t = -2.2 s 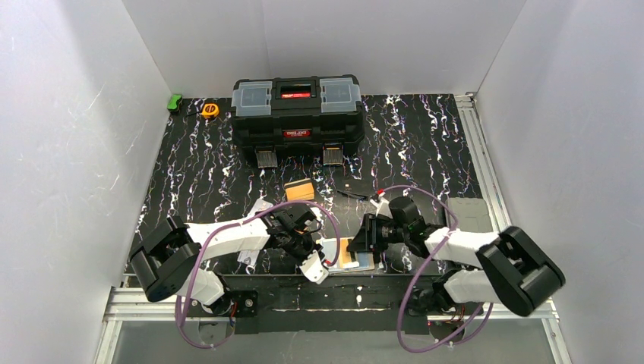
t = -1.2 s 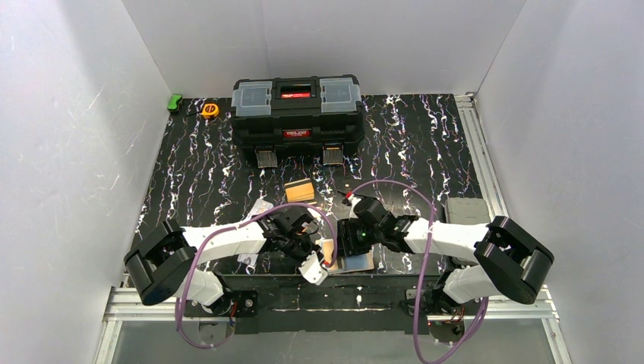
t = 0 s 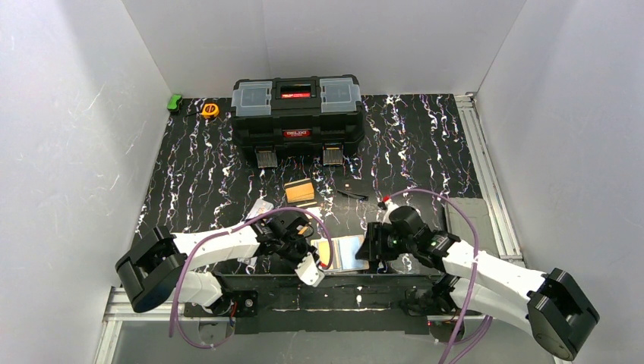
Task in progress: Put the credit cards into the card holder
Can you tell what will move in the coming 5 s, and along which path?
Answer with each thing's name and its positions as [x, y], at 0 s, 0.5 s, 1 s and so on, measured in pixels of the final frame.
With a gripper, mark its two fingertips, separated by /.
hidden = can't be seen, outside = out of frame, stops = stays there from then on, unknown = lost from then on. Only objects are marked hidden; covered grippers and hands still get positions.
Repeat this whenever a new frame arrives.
tan card holder: [339, 253] [337, 251] [335, 249] [334, 250] [335, 251] [336, 251] [336, 250] [335, 250] [330, 251] stops
right gripper: [356, 256]/[369, 265] [353, 253]/[366, 265] [349, 251]/[361, 266] [340, 248]/[351, 266] [337, 238]/[350, 253] [348, 231]/[359, 236] [354, 239]/[365, 252] [347, 241]/[359, 261] [339, 241]/[352, 261] [332, 242]/[347, 258] [328, 241]/[344, 254]

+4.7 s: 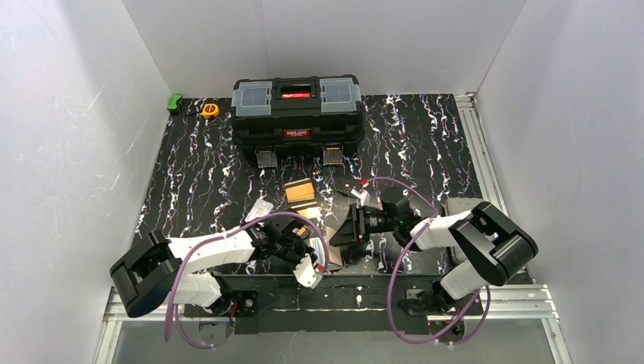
left gripper: [312, 259]/[315, 252] [312, 259]/[315, 252] [311, 255]/[314, 248] [308, 247]/[312, 240] [309, 241]/[313, 234] [315, 239]/[319, 232] [320, 238]/[324, 231] [318, 241]/[323, 234] [315, 244]/[320, 237] [312, 248]/[317, 241] [313, 251]/[318, 244]
right gripper: [330, 242]/[345, 255] [327, 240]/[343, 253] [326, 244]/[343, 250] [325, 247]/[341, 250] [326, 249]/[341, 250] [328, 248]/[343, 251] [333, 251]/[347, 256] [341, 263]/[351, 268] [338, 258]/[348, 266] [334, 246]/[344, 256] [333, 235]/[343, 245]

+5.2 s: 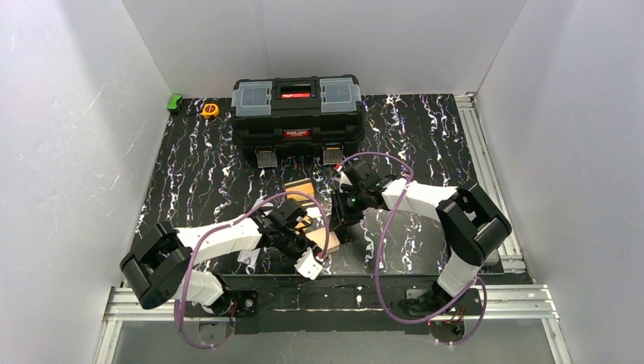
left gripper: [313, 252]/[318, 245] [313, 247]/[318, 239] [312, 240]/[316, 232] [312, 243]/[316, 235] [311, 249]/[316, 242] [313, 250]/[318, 243] [313, 246]/[317, 238] [312, 242]/[316, 234] [304, 241]/[308, 232] [297, 239]/[300, 230] [290, 237]/[292, 228]
right gripper: [332, 229]/[342, 239] [332, 236]/[342, 245] [331, 245]/[341, 251] [332, 245]/[341, 252] [333, 242]/[342, 250] [336, 238]/[345, 246] [339, 236]/[348, 246] [341, 234]/[353, 246] [340, 240]/[349, 247] [338, 245]/[346, 249] [337, 251]/[342, 251]

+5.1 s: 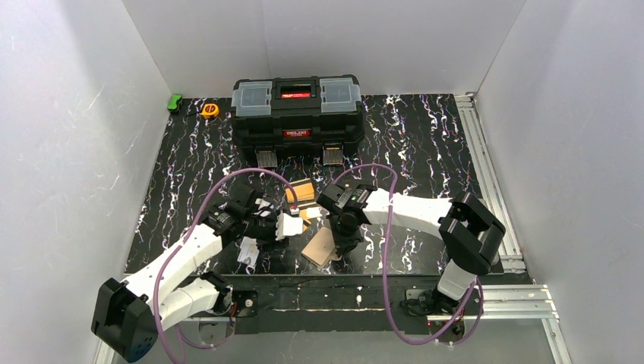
left gripper: [289, 237]/[291, 228] [301, 242]/[304, 233] [312, 248]/[316, 240] [315, 251]/[319, 244] [317, 253]/[321, 246] [319, 253]/[323, 246] [318, 254]/[322, 247] [317, 254]/[321, 247] [316, 254]/[320, 247] stops
right gripper: [337, 251]/[342, 251] [342, 250]/[347, 249] [347, 250]/[352, 248] [350, 250]/[355, 248] [352, 250]/[357, 249] [354, 250]/[360, 252] [351, 250]/[357, 251] [345, 248]/[351, 249] [338, 247]/[345, 247] [332, 246]/[339, 246] [327, 247]/[334, 245]

